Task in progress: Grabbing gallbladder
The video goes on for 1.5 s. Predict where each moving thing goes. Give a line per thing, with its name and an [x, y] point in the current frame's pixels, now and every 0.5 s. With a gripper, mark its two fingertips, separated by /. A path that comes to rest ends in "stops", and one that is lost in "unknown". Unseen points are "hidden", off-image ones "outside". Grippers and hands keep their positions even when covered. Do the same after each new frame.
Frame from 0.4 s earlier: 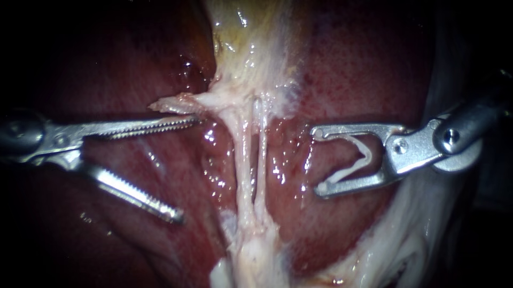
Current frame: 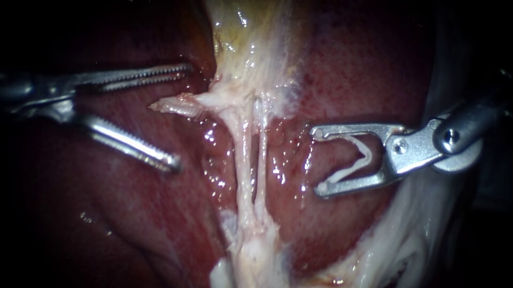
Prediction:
yellowish gallbladder: [252, 53] [253, 53] [253, 52] [245, 45]
left gripper: [191, 70]/[179, 166] [211, 90]/[204, 146] [206, 97]/[203, 114] [179, 70]/[178, 78]

